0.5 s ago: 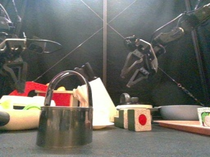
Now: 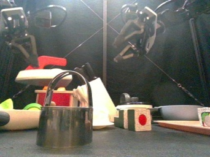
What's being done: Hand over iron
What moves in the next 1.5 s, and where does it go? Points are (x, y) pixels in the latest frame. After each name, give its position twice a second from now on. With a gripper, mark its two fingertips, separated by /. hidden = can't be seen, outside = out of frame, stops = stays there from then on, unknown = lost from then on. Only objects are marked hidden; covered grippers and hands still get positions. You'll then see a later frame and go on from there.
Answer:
white toy iron with red handle: (44, 73) (67, 56) (77, 50) (79, 49)
left gripper: (35, 68)/(37, 66) (56, 50)/(57, 49) (65, 45)/(66, 44) (68, 44)/(68, 43)
right gripper: (115, 46)/(115, 60) (100, 24)/(99, 41) (88, 26)/(92, 39) (84, 32)/(89, 37)

